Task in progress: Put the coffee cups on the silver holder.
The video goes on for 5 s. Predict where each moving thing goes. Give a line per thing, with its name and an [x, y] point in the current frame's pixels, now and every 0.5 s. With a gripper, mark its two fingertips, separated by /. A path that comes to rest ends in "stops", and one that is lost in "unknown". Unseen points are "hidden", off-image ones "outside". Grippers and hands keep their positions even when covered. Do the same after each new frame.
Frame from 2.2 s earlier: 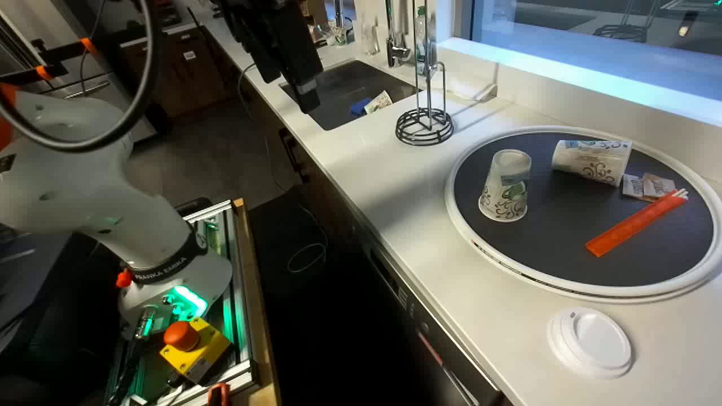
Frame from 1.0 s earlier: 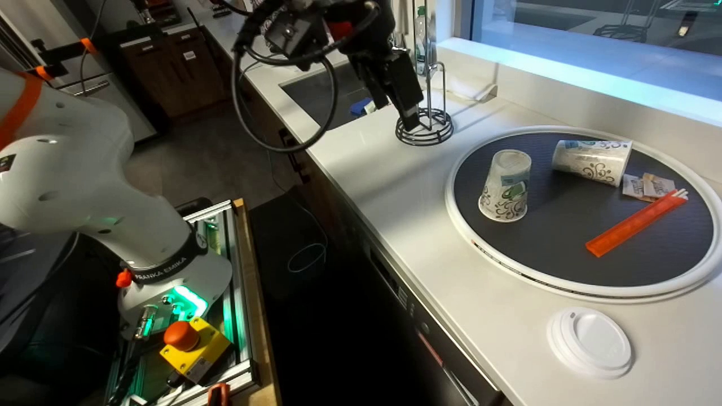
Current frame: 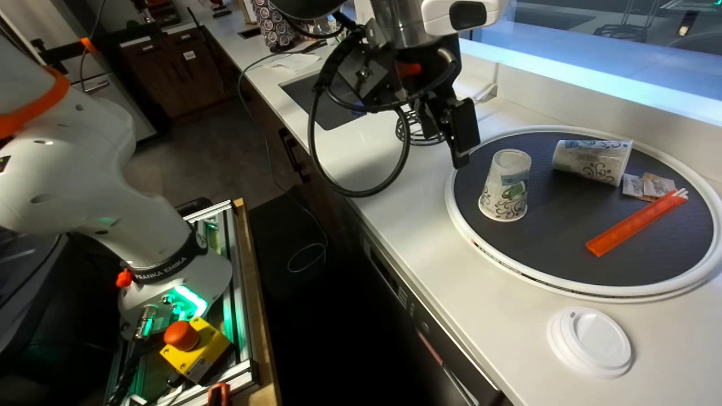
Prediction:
patterned paper coffee cup: [505, 185] [505, 185] [505, 185] [508, 186] [512, 186] [512, 168] [489, 116] [456, 70] [432, 46] [417, 38] [422, 40]
gripper: [461, 166]/[431, 139] [483, 169]/[452, 142] [512, 172]/[478, 146] [521, 181]/[488, 156] [518, 180]/[497, 164] [521, 163]/[497, 148] [498, 105]/[469, 98] [462, 55]/[433, 53] [440, 30]/[412, 30] [424, 22]/[397, 24] [428, 25]/[403, 28]

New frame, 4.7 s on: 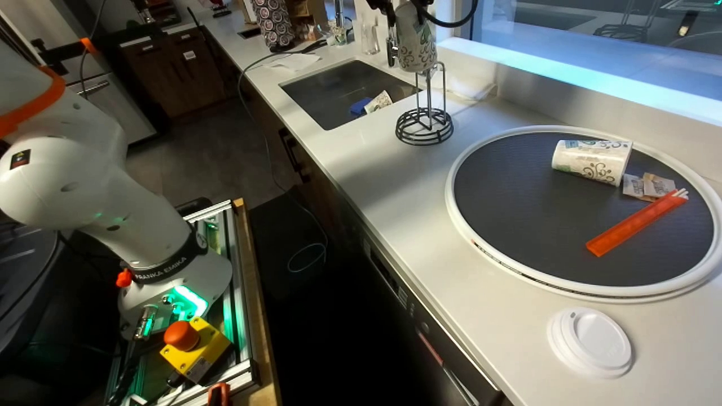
patterned paper coffee cup: [415, 37] [428, 43] [430, 59] [433, 69] [435, 79] stops
gripper: [421, 22]/[395, 25] [434, 27]/[409, 31] [442, 35]/[413, 39] [453, 33]/[413, 37] [500, 50]/[458, 46] [523, 94]/[494, 78] [530, 98]/[504, 81] [537, 123]/[519, 102] [556, 136]/[540, 114] [574, 148]/[554, 126] [586, 143]/[556, 127]

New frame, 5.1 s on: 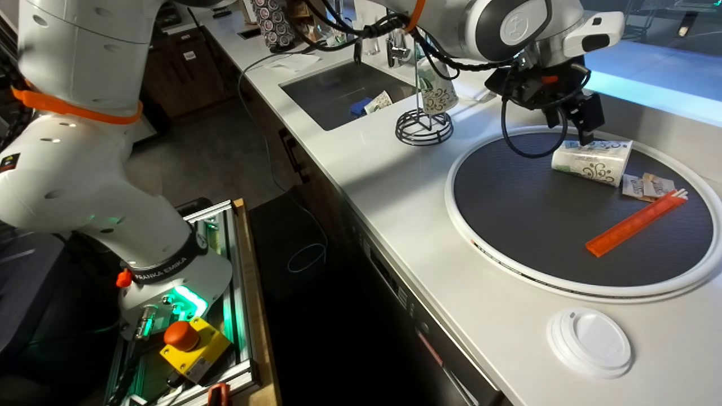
patterned paper coffee cup: [592, 161] [592, 161] [592, 161] [592, 161] [592, 161] [597, 162] [602, 164] [606, 162] [604, 157] [592, 153] [574, 151]
gripper: [586, 143]/[555, 127] [594, 139]/[554, 131] [593, 138]/[549, 137] [588, 140]/[544, 141] [587, 136]/[550, 139] [589, 140]/[556, 143] [584, 140]/[569, 142] [583, 135]/[577, 136] [584, 130]/[581, 130] [578, 120]/[574, 120] [564, 119]/[561, 118]

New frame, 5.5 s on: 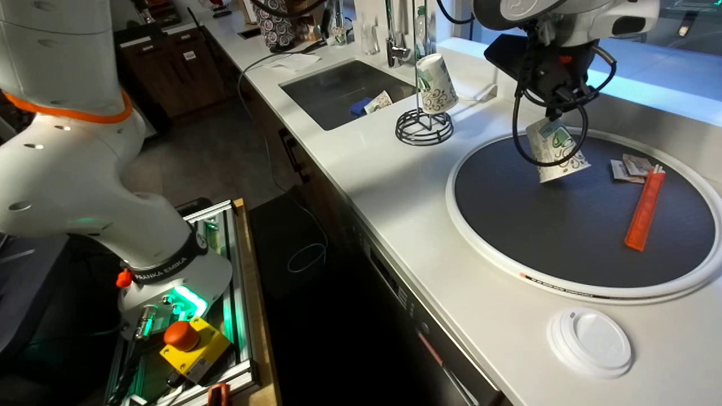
patterned paper coffee cup: [555, 149] [542, 148] [505, 132] [505, 132] [505, 132] [505, 132] [505, 132] [505, 132] [506, 132] [514, 127] [512, 108]
gripper: [554, 120]/[552, 118] [555, 121]/[553, 119] [551, 127]/[549, 125] [549, 126]/[538, 114] [540, 114]/[508, 94] [530, 110]/[493, 94] [525, 114]/[489, 101] [520, 118]/[495, 110] [520, 118]/[496, 110] [526, 114]/[502, 107] [538, 96]/[510, 91]

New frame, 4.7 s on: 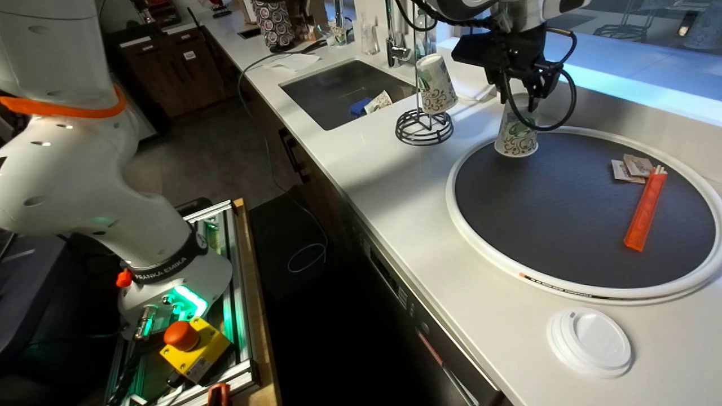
patterned paper coffee cup: [518, 125] [509, 100] [500, 74] [489, 52] [470, 43] [451, 35] [438, 29] [431, 27] stops
gripper: [532, 110]/[507, 103] [538, 85]/[509, 80] [518, 54]/[487, 53] [502, 25]/[469, 28] [475, 0]/[442, 5] outside/[426, 1] outside/[422, 6] outside/[415, 0] outside/[404, 2] [427, 0]/[400, 11] outside/[409, 10]

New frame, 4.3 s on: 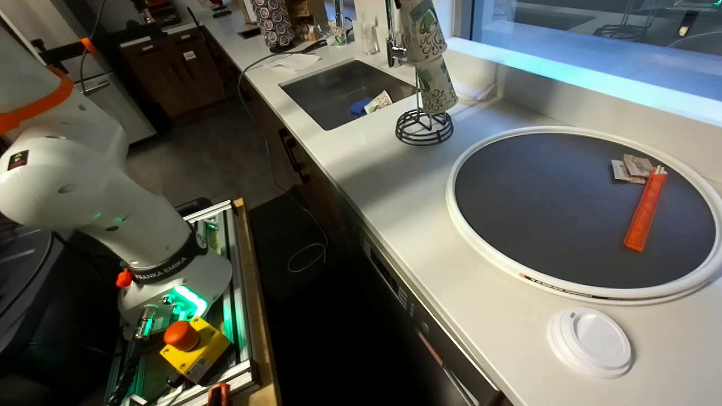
patterned paper coffee cup: [422, 25] [425, 24] [428, 24] [431, 24] [431, 24] [428, 26] [423, 32] [422, 39] [424, 51] [427, 58] [431, 60]
gripper: outside/[401, 6] outside/[404, 10] [436, 1]/[410, 13] outside/[410, 7] outside/[409, 5] outside/[407, 11] [428, 4]/[402, 17] [427, 9]/[401, 21] [429, 23]/[404, 35] [432, 29]/[407, 40] [437, 31]/[408, 44]

